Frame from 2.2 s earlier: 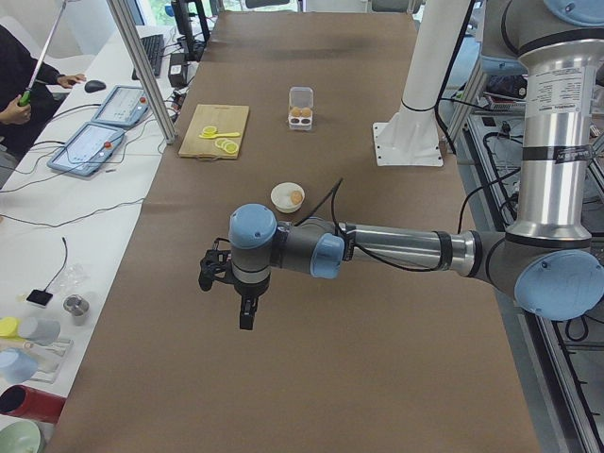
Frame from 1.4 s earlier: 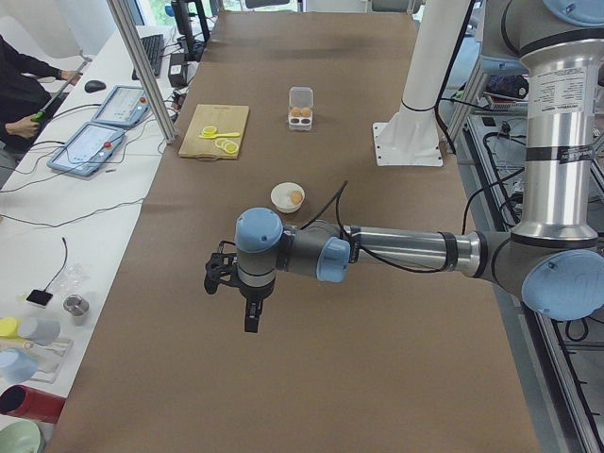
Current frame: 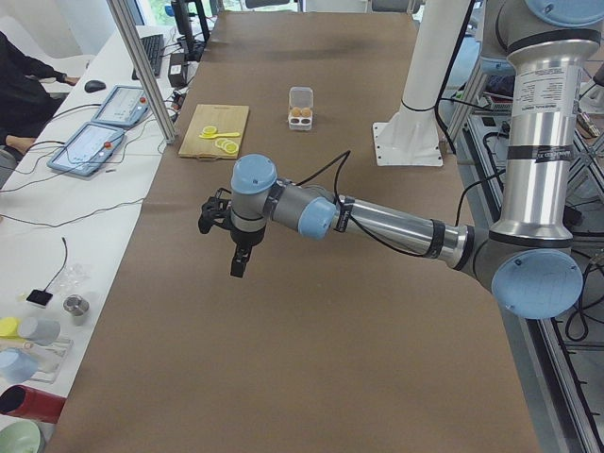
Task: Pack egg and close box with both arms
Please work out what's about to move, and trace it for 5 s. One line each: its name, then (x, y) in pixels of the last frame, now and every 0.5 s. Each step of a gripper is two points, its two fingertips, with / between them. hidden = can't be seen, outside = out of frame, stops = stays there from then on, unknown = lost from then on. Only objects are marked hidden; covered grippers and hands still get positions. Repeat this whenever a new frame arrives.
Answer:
robot's left gripper: (240, 274)/(249, 245) (261, 229)/(262, 204) (282, 200)/(281, 180) (289, 198)/(288, 181) (288, 202)/(288, 187) (288, 204)/(288, 189) (292, 205)/(292, 189) (295, 206)/(295, 189) (298, 206)/(298, 190) (298, 207)/(298, 192) (298, 201)/(298, 188)

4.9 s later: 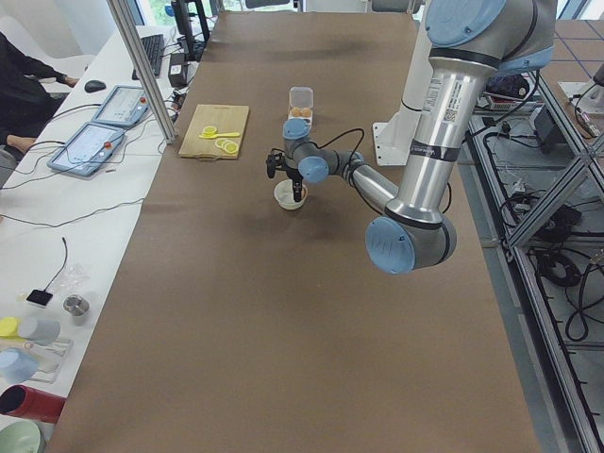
brown egg: (300, 192) (295, 172) (290, 152) (286, 133) (291, 123) (296, 113) (297, 115) (298, 116) hidden hidden hidden
robot's left gripper: (298, 201)/(298, 189) (297, 198)/(297, 186) (286, 178)/(285, 164) (289, 139)/(285, 125) (301, 121)/(296, 107) (303, 118)/(300, 104) (303, 118)/(300, 105) (304, 121)/(299, 103) (302, 121)/(297, 100) (285, 127)/(279, 107) (272, 126)/(266, 106)
robot's right gripper: (297, 6)/outside (297, 6)/outside (297, 6)/outside (297, 6)/outside (297, 6)/outside (296, 6)/outside (296, 6)/outside (296, 6)/outside (296, 6)/outside (291, 8)/(293, 3) (288, 21)/(289, 17)

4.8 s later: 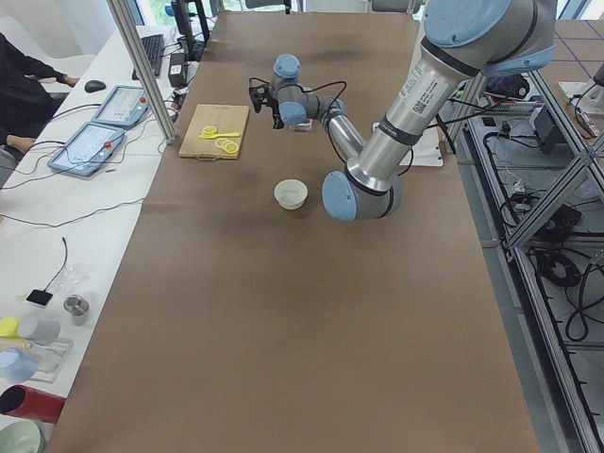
robot's left gripper: (276, 128)/(270, 108) (271, 127)/(265, 106) (270, 137)/(263, 117) (270, 141)/(263, 121) (269, 143)/(263, 123) (269, 145)/(262, 125) (265, 149)/(259, 128) (247, 169)/(247, 147) (246, 224)/(255, 201) (256, 277)/(266, 250) (267, 302)/(273, 270)
robot's right gripper: (290, 13)/(291, 8) (289, 35)/(290, 33) (300, 65)/(300, 65) (307, 84)/(307, 84) (304, 93)/(304, 93) (303, 97)/(303, 97) (293, 90)/(295, 88) (273, 57)/(278, 51) (274, 27)/(275, 18) (286, 6)/outside (295, 3)/outside

